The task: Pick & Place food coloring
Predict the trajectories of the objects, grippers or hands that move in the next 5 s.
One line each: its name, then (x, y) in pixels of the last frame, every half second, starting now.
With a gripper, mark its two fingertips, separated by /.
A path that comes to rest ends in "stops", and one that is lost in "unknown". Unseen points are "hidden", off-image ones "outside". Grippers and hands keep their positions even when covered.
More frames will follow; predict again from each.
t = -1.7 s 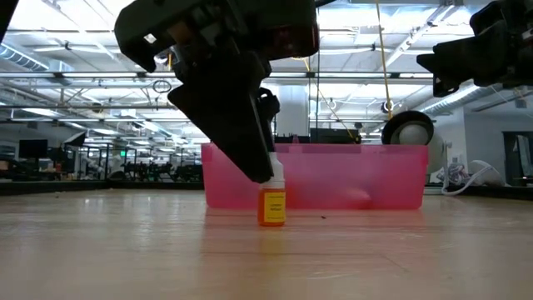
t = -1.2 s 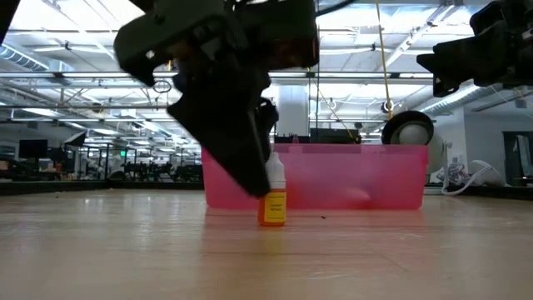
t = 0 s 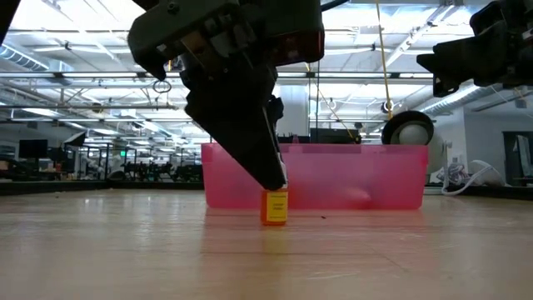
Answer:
small yellow food coloring bottle: (274, 192) (280, 69) (284, 101) hidden hidden hidden hidden hidden hidden hidden hidden
robot's left gripper: (287, 188)/(283, 187) (294, 78)/(291, 74) (286, 89)/(287, 88) (290, 176)/(291, 176) (290, 178)/(292, 179) (297, 153)/(301, 151) (284, 107)/(293, 103) (293, 122)/(304, 118) (291, 153)/(301, 155) (295, 165)/(305, 168) (294, 174)/(301, 180)

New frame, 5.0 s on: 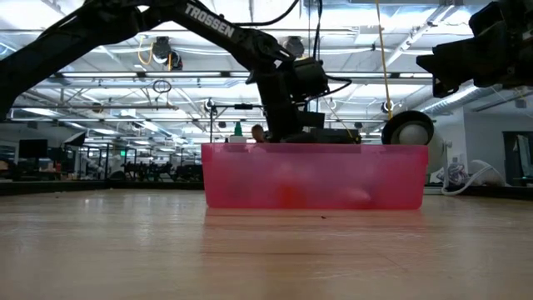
robot's left gripper: (294, 174)/(301, 180) (291, 174)/(298, 179) (294, 159)/(299, 163) (304, 156)/(309, 160) (305, 155)/(310, 159) (302, 155)/(307, 159) (301, 170)/(306, 176) (303, 165)/(308, 172) (312, 164)/(317, 169) (305, 167)/(311, 173) (307, 167)/(311, 171)

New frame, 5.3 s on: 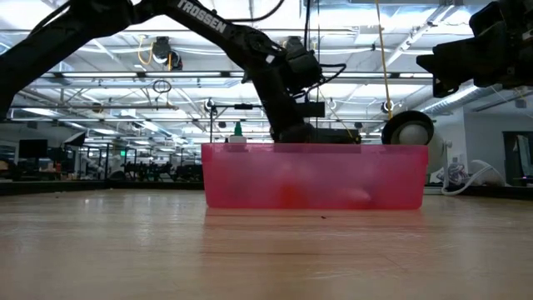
purple food coloring bottle: hidden hidden (253, 83) (244, 139) (242, 161) stops
robot's left gripper: (305, 165)/(308, 168) (276, 57)/(279, 53) (260, 92)/(261, 86) (252, 144)/(255, 140) (249, 161)/(250, 158) (263, 134)/(269, 119) (219, 95)/(235, 84) (215, 135)/(231, 128) (230, 147)/(242, 146) (222, 154)/(235, 155) (218, 171)/(231, 173)

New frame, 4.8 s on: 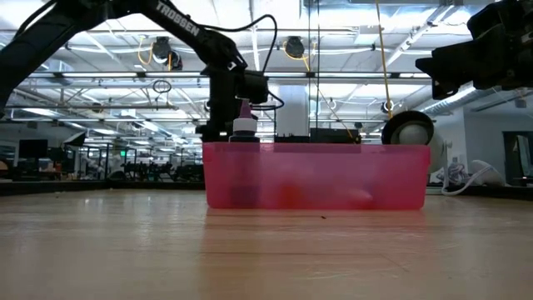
black food coloring bottle: hidden hidden hidden (226, 137) (261, 95) (271, 136) (271, 159) (273, 165) stops
robot's left gripper: (217, 168)/(230, 169) (218, 171)/(230, 173) (222, 171)/(229, 172) (223, 128)/(226, 129) (267, 93)/(269, 90) (273, 128)/(276, 126) (273, 152)/(277, 151) (275, 154)/(280, 153) (272, 153)/(282, 153) (233, 112)/(242, 105) (117, 81)/(125, 77)

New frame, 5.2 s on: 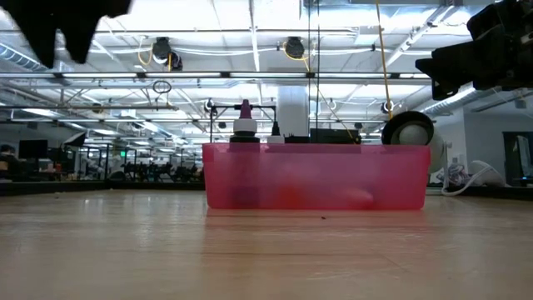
robot's left gripper: (51, 73)/(79, 69) outside/(6, 122) outside outside outside (90, 93)/(99, 85) (222, 66)/(229, 60) (238, 133)/(244, 133) (235, 157)/(241, 156) (234, 149)/(250, 145) outside

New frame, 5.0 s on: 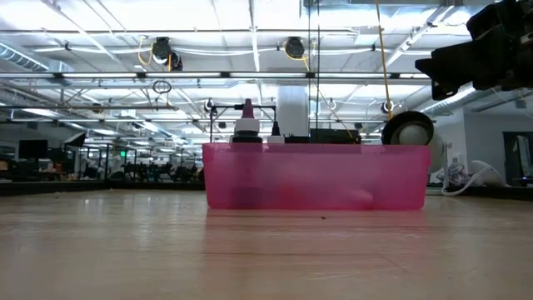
robot's left gripper: outside (176, 54)/(184, 27) (162, 90)/(157, 61) (142, 99)/(132, 76) (136, 87)/(120, 60) stops

